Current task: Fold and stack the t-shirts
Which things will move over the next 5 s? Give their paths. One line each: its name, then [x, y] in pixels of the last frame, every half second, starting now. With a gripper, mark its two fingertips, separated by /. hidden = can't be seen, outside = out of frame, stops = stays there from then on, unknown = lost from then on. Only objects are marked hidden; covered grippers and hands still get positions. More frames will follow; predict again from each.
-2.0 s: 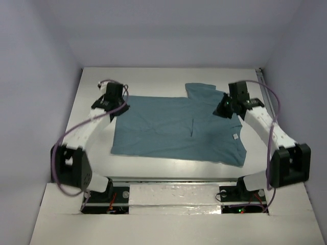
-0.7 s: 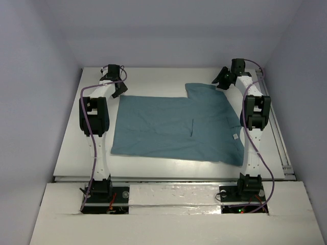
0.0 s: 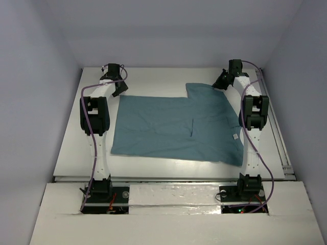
blue t-shirt: [181, 127] [181, 127] [181, 127] [181, 127] [181, 126] [181, 128] [181, 132] [180, 135] stops
robot's left gripper: [119, 94]/[125, 91] [118, 95]/[123, 92] [117, 97]/[122, 94] [120, 96]/[123, 94] [121, 94]/[122, 93] [117, 93]/[118, 92] [113, 102]/[114, 102] [111, 113]/[112, 112] [110, 125]/[114, 124] [113, 119]/[119, 116] [126, 123]/[131, 121]
robot's right gripper: [213, 86]/[213, 86] [214, 83]/[214, 83] [214, 82]/[214, 82] [215, 80]/[215, 80] [217, 78]/[217, 78] [226, 86]/[226, 86] [234, 111]/[234, 111] [235, 135]/[235, 135] [232, 144]/[239, 150] [216, 125]/[217, 126] [209, 126]/[213, 128]

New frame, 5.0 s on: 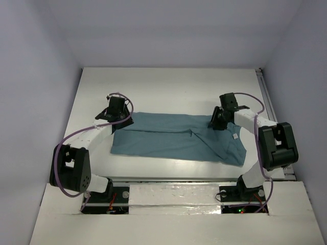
blue t-shirt: [180, 138] [180, 138] [180, 138] [180, 138] [180, 138] [180, 138] [180, 138] [179, 134] [175, 114] stops
robot's left gripper: [126, 123]/[131, 121] [127, 123]/[132, 121] [128, 122]/[133, 121] [129, 122]/[133, 120] [131, 121]/[135, 119] [132, 121]/[136, 119] [132, 116]/[136, 115] [118, 119]/[121, 117] [111, 121]/[115, 118] [118, 120]/[121, 118] [131, 114]/[132, 114]
robot's right gripper: [209, 126]/[213, 128] [210, 128]/[210, 128] [198, 144]/[198, 144] [184, 155]/[194, 156] [212, 138]/[212, 138] [215, 158]/[215, 158] [228, 126]/[228, 126] [228, 120]/[228, 120] [203, 79]/[203, 79] [194, 71]/[199, 74] [163, 155]/[172, 159]

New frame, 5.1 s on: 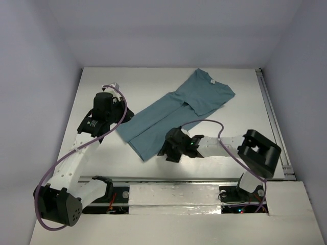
blue t-shirt: [176, 113] [178, 118] [184, 123] [184, 123] [182, 122] [172, 116] [162, 111] [162, 111] [162, 111] [165, 116] [170, 123]
robot's left gripper: [132, 114]/[133, 113] [132, 111]/[134, 111] [153, 100]/[159, 99] [171, 88]/[177, 88] [186, 93]/[187, 93] [153, 84]/[154, 84] [135, 106]/[144, 102] [130, 149]/[140, 143] [137, 159]/[142, 156] [140, 159]/[141, 158] [146, 166]/[147, 165]
robot's right gripper: [159, 154]/[167, 158] [173, 155]/[173, 155] [201, 166]/[207, 170] [207, 161]/[207, 161] [205, 158]/[205, 158] [203, 159]/[204, 159] [192, 149]/[203, 154] [184, 145]/[190, 148] [188, 150]/[192, 153] [190, 152]/[190, 152] [200, 169]/[200, 169]

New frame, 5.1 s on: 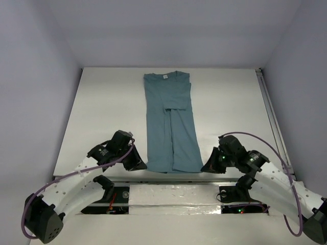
blue t-shirt: [171, 124] [170, 114] [170, 107] [170, 105] [169, 105] [169, 106] [169, 108] [169, 108] [169, 108] [170, 111] [173, 119]
robot's left gripper: [145, 167]/[146, 166] [146, 129]/[147, 129] [146, 105]/[147, 105] [145, 102]/[149, 100] [153, 103]/[158, 101] [154, 135]/[158, 134] [143, 139]/[153, 135] [147, 140]/[152, 138] [145, 139]/[147, 138] [146, 143]/[147, 142] [146, 131]/[147, 130]
robot's right gripper: [201, 170]/[201, 170] [199, 140]/[199, 140] [195, 109]/[195, 109] [191, 102]/[194, 102] [189, 99]/[189, 99] [189, 133]/[189, 133] [191, 131]/[199, 133] [190, 135]/[196, 137] [194, 138]/[194, 138] [198, 140]/[198, 140] [206, 134]/[206, 134]

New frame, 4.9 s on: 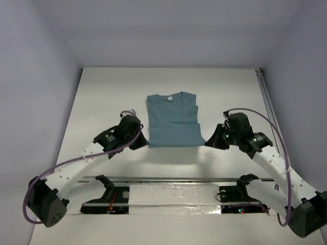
blue t-shirt: [174, 121] [173, 112] [173, 107] [174, 107] [173, 107] [170, 109] stops
robot's left gripper: [146, 143]/[147, 142] [145, 100]/[146, 100] [148, 91]/[149, 91] [137, 83]/[148, 78] [166, 118]/[167, 118] [151, 120]/[153, 118] [150, 117]/[151, 116] [149, 117]/[154, 114] [151, 100]/[154, 98] [133, 95]/[142, 90] [138, 115]/[147, 111]
robot's right gripper: [206, 143]/[206, 143] [200, 99]/[200, 99] [197, 90]/[197, 90] [194, 86]/[201, 89] [190, 111]/[190, 111] [193, 115]/[193, 115] [185, 119]/[185, 119] [195, 109]/[195, 109] [185, 97]/[185, 97] [190, 92]/[195, 96] [195, 110]/[205, 115]

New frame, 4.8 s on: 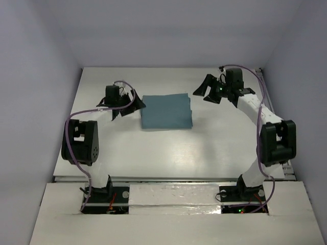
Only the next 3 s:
blue t-shirt: [167, 112] [169, 107] [132, 93] [107, 85] stops
robot's left gripper: [134, 111]/[145, 106] [151, 107]/[152, 106] [119, 81]/[120, 80] [90, 98]/[90, 96] [86, 104]/[91, 89] [95, 87]/[107, 76] [118, 100]/[130, 96]
robot's right gripper: [194, 94]/[203, 99] [196, 115]/[206, 120] [196, 111]/[206, 116] [197, 115]/[206, 119] [198, 119]/[209, 123] [202, 111]/[213, 114] [221, 102]/[234, 104]

